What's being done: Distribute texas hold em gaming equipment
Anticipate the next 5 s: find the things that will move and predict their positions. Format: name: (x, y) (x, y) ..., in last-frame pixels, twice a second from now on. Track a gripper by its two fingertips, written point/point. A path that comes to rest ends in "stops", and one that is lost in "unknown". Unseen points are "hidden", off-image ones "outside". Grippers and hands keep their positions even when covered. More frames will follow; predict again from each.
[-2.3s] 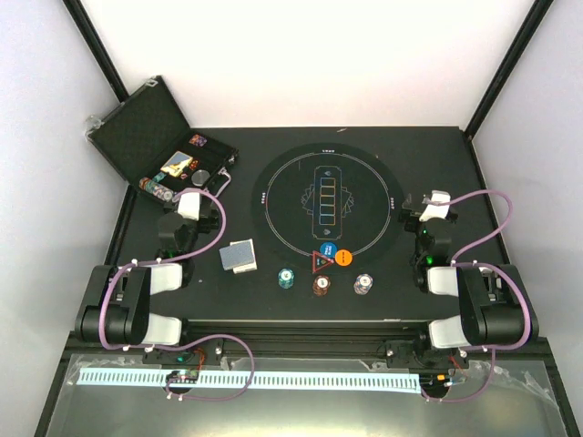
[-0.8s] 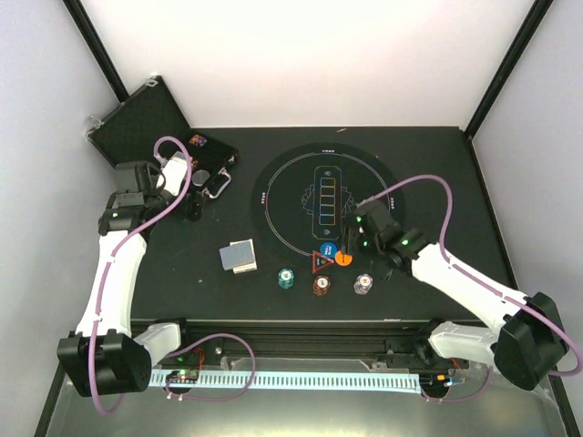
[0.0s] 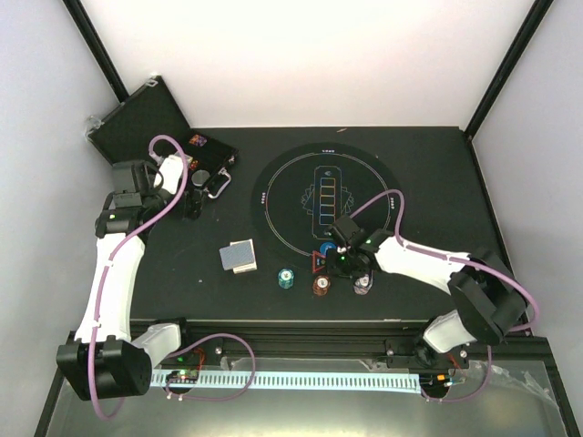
red triangular all-in marker: (321, 261) (321, 261) hidden hidden hidden hidden hidden hidden (272, 198) stops
blue small blind button: (328, 249) hidden (329, 248) (329, 248) (329, 248) (329, 248) (329, 248) (329, 248) hidden hidden (337, 218)
left gripper: (188, 217)/(197, 216) (183, 214)/(193, 213) (180, 213)/(191, 212) (178, 213)/(190, 213) (176, 212)/(189, 213) (173, 210)/(186, 212) (169, 211)/(185, 212) stops
right gripper: (329, 272)/(335, 259) (318, 270)/(326, 258) (301, 253)/(312, 243) (295, 241)/(308, 234) (298, 243)/(311, 235) (296, 240)/(307, 232) (280, 224)/(291, 216) (284, 221)/(286, 207) (313, 246)/(317, 231) (322, 259)/(334, 249) (321, 236)/(334, 229)

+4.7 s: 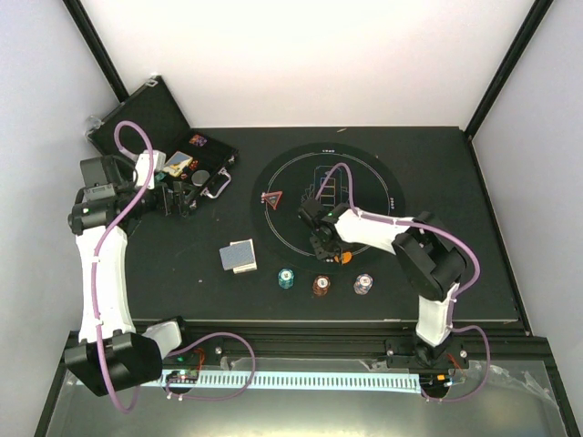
blue small blind button: hidden (337, 218) (335, 208) (334, 208) hidden hidden (348, 193) hidden hidden (344, 188) (344, 190)
left gripper: (167, 215)/(183, 215) (166, 214)/(181, 214) (166, 213)/(181, 213) (166, 212)/(181, 212) (165, 210)/(179, 210) (164, 208)/(179, 208) (164, 208)/(179, 208) (163, 207)/(178, 207) (161, 204)/(175, 204) stops
right gripper: (321, 259)/(333, 249) (322, 221)/(335, 216) (319, 182)/(333, 178) (328, 200)/(344, 198) (327, 225)/(343, 222) (324, 208)/(339, 205) (326, 198)/(342, 196) (340, 202)/(355, 199) (338, 197)/(353, 194) (329, 180)/(345, 179) (334, 185)/(349, 183)

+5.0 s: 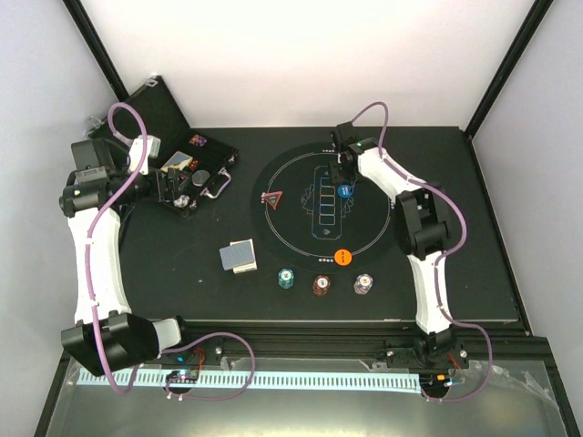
blue small blind button: (344, 190) hidden hidden hidden hidden (338, 163) stops
left gripper: (160, 201)/(174, 201) (159, 200)/(173, 200) (159, 199)/(173, 199) (159, 199)/(173, 199) (159, 201)/(173, 201) (161, 211)/(175, 212) (161, 218)/(176, 218) (161, 220)/(176, 221) stops
right gripper: (333, 184)/(349, 182) (339, 203)/(353, 199) (332, 184)/(347, 181) (331, 183)/(346, 180) (331, 202)/(347, 199) (328, 249)/(346, 244) (331, 264)/(348, 258) (327, 268)/(345, 262) (329, 273)/(346, 266) (335, 263)/(352, 258) (338, 260)/(352, 254)

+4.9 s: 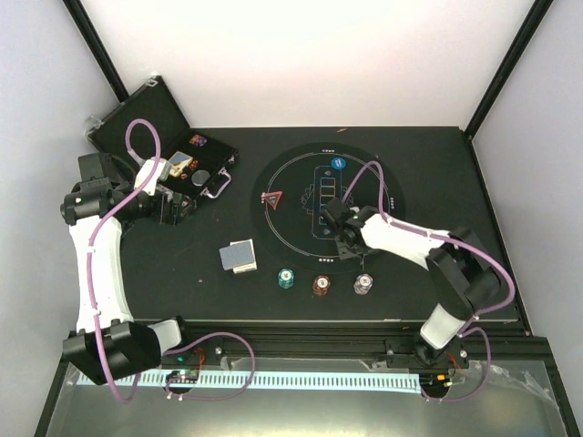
right gripper: (343, 258)/(359, 252) (309, 279)/(307, 264) (289, 289)/(280, 271) (282, 290)/(273, 273) stops

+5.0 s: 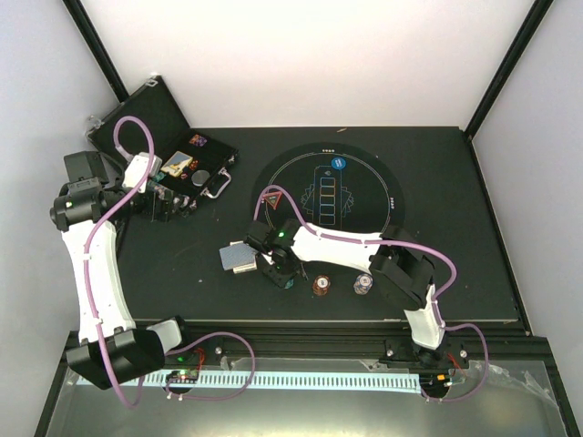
right gripper: (281, 286)/(272, 270) (281, 287)/(272, 271) (281, 287)/(272, 271) (274, 269)/(265, 254) (270, 251)/(261, 236) (271, 242)/(263, 228) (273, 233)/(265, 219) (277, 277)/(267, 262) (281, 294)/(271, 279) stops

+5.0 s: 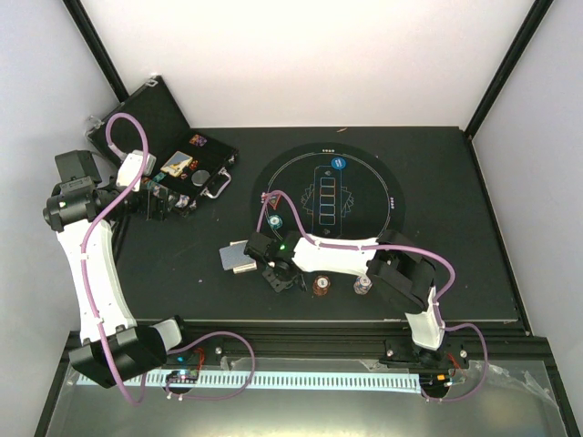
right gripper: (278, 291)/(270, 276) (280, 290)/(271, 275) (281, 289)/(272, 273) (306, 250)/(298, 236) (332, 210)/(324, 198) (347, 182)/(338, 172) (307, 200)/(300, 181) (277, 273)/(268, 252) (274, 295)/(265, 277) (279, 294)/(270, 278) (286, 284)/(277, 268)

